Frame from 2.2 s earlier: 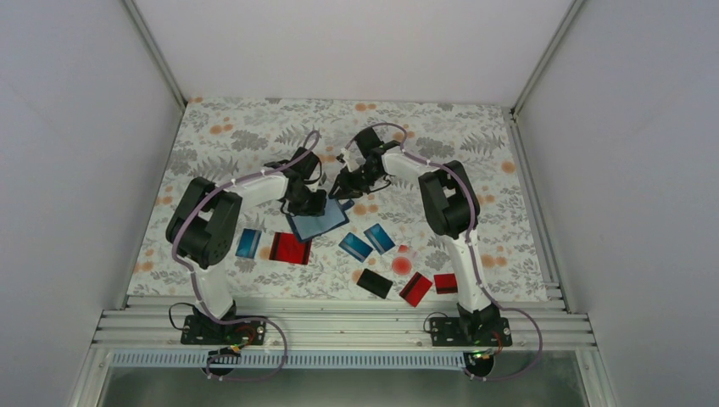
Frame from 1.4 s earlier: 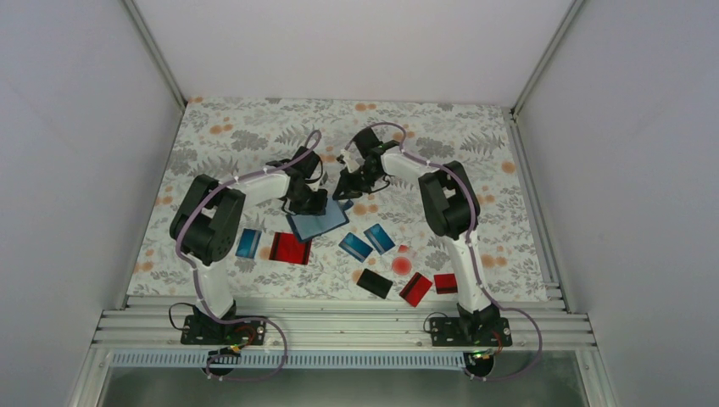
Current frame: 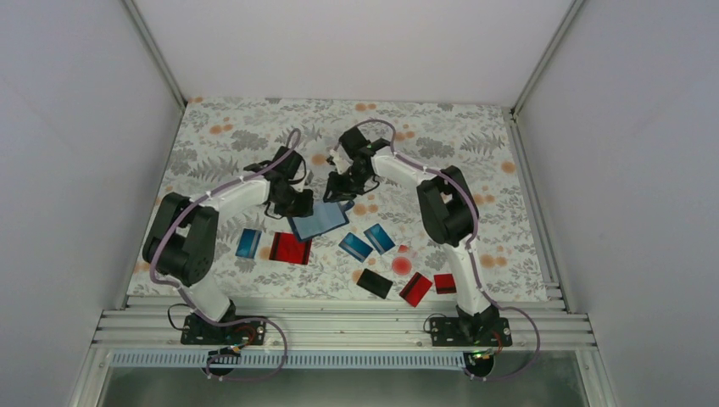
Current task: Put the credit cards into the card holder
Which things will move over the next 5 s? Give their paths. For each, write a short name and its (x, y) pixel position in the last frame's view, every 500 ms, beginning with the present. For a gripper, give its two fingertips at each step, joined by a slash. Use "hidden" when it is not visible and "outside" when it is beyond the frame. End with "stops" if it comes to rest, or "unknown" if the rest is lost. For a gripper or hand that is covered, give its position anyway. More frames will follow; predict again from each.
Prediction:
blue card holder: (317, 218) (317, 218) (312, 220) (308, 221) (308, 223) (308, 223) (308, 223) (308, 224) (308, 223) (309, 220) (296, 231)
robot's left gripper: (309, 213)/(312, 213) (314, 213)/(318, 213) (312, 216)/(316, 216) (312, 217)/(316, 217) (312, 217)/(316, 217) (310, 216)/(316, 216) (311, 214)/(319, 214) (312, 214)/(320, 215) (312, 214)/(320, 214) (297, 200)/(308, 200) (278, 216)/(290, 215)
robot's right gripper: (325, 200)/(331, 200) (335, 207)/(345, 208) (331, 208)/(337, 209) (329, 210)/(333, 210) (320, 212)/(323, 212) (323, 212)/(334, 212) (324, 211)/(333, 211) (322, 215)/(327, 216) (324, 215)/(326, 215) (311, 204)/(312, 204) (295, 220)/(295, 220)

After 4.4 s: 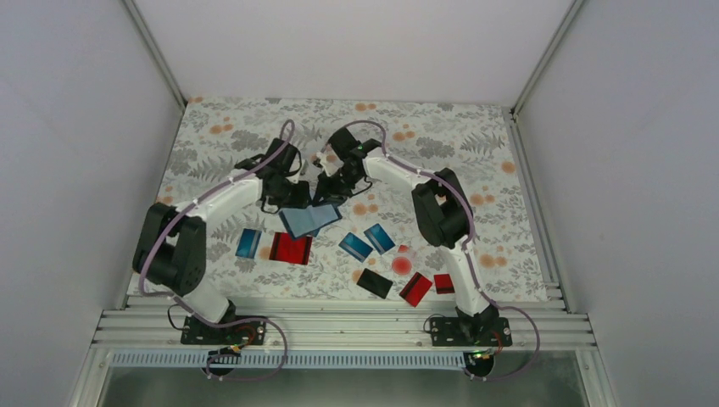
blue card holder: (310, 219) (298, 230) (296, 233) (302, 230) (308, 225) (314, 221) stops
robot's left gripper: (300, 202)/(310, 202) (280, 212)/(291, 211) (266, 230)/(273, 228) (269, 234)/(274, 233) (288, 212)/(292, 211) (295, 199)/(299, 198) (284, 197)/(289, 196) (302, 205)/(309, 205) (323, 264)/(337, 262) (330, 294)/(349, 287) (343, 301)/(361, 291)
robot's right gripper: (313, 205)/(314, 205) (296, 217)/(297, 217) (290, 226)/(293, 227) (277, 234)/(283, 236) (289, 212)/(298, 218) (293, 189)/(303, 197) (299, 177)/(310, 184) (354, 207)/(372, 209) (376, 281)/(392, 279) (374, 279)/(390, 276) (371, 284)/(385, 281)

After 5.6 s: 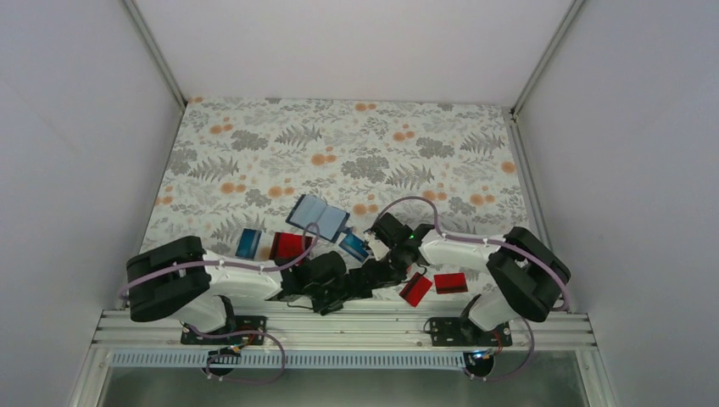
black credit card: (361, 283) (360, 283) (357, 284) (354, 286) (350, 287) (349, 288) (359, 270) (358, 238) (352, 203) (347, 169) (343, 158)
robot's left gripper: (343, 305)/(360, 295) (342, 301)/(358, 292) (342, 301)/(358, 292) (346, 304)/(361, 295) (346, 303)/(359, 297) (345, 300)/(353, 297) (349, 284)/(349, 284) (345, 228)/(345, 228) (340, 179)/(340, 179) (343, 173)/(343, 173) (318, 153)/(324, 154)
robot's right gripper: (359, 289)/(372, 287) (360, 282)/(374, 280) (352, 272)/(365, 270) (347, 282)/(359, 280) (347, 285)/(358, 283) (347, 286)/(358, 285) (352, 283)/(364, 281) (360, 211)/(376, 216) (351, 173)/(358, 180) (347, 154)/(348, 155) (345, 152)/(345, 152)

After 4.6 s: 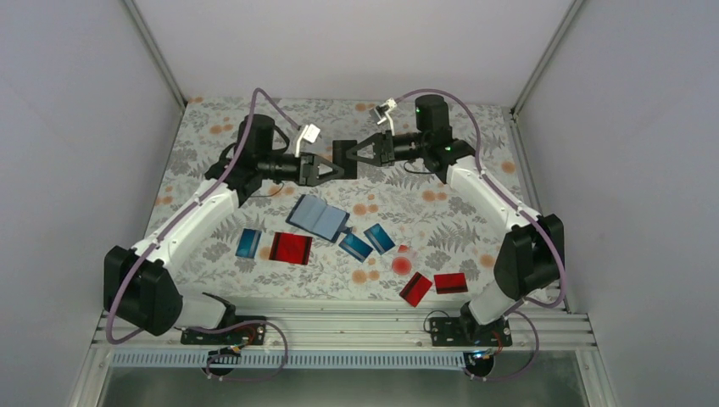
black credit card: (345, 159) (342, 157) (339, 156) (336, 157) (327, 170) (318, 182) (312, 195) (312, 199) (313, 201) (314, 205) (316, 208)
robot's left gripper: (339, 170)/(342, 171) (320, 153)/(325, 154) (326, 157)/(329, 158) (332, 154)/(333, 154) (334, 148)/(334, 148) (316, 184)/(316, 184) (310, 194)/(310, 194) (311, 196)/(311, 196) (313, 199)/(313, 199) (311, 204)/(311, 204) (314, 207)/(314, 207)
robot's right gripper: (347, 154)/(347, 154) (344, 150)/(344, 150) (341, 149)/(341, 149) (339, 149)/(339, 150) (337, 147)/(339, 149) (344, 180)/(356, 185) (348, 222)/(362, 223) (350, 229)/(353, 229) (354, 219)/(355, 219) stops

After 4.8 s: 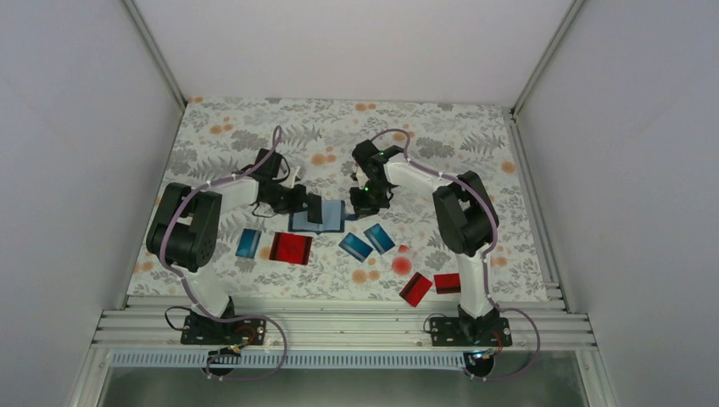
robot's right gripper: (358, 216)/(359, 216) (358, 217)/(359, 217) (359, 221)/(360, 221) (344, 202)/(357, 202) (337, 202)/(338, 203) (341, 220)/(342, 220) (342, 223)/(343, 223) stops

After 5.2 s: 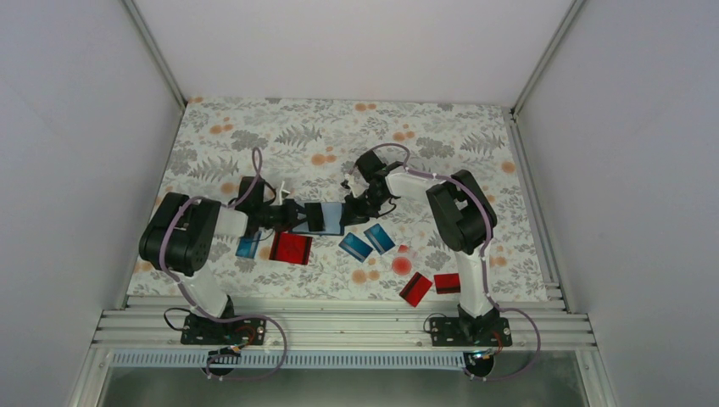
blue card holder: (318, 218) (318, 218) (318, 218) (318, 218) (318, 218) (317, 218) (314, 218) (308, 217) (304, 217) (299, 216) (295, 216)
robot's left gripper: (314, 215)/(314, 215) (316, 215)/(316, 215) (317, 215)/(317, 215) (318, 216)/(318, 216) (323, 216)/(324, 216) (320, 216)/(326, 214) (317, 216)/(330, 214) (312, 214)/(332, 214) (306, 213)/(335, 215) (298, 214)/(329, 216) (295, 215)/(326, 214)

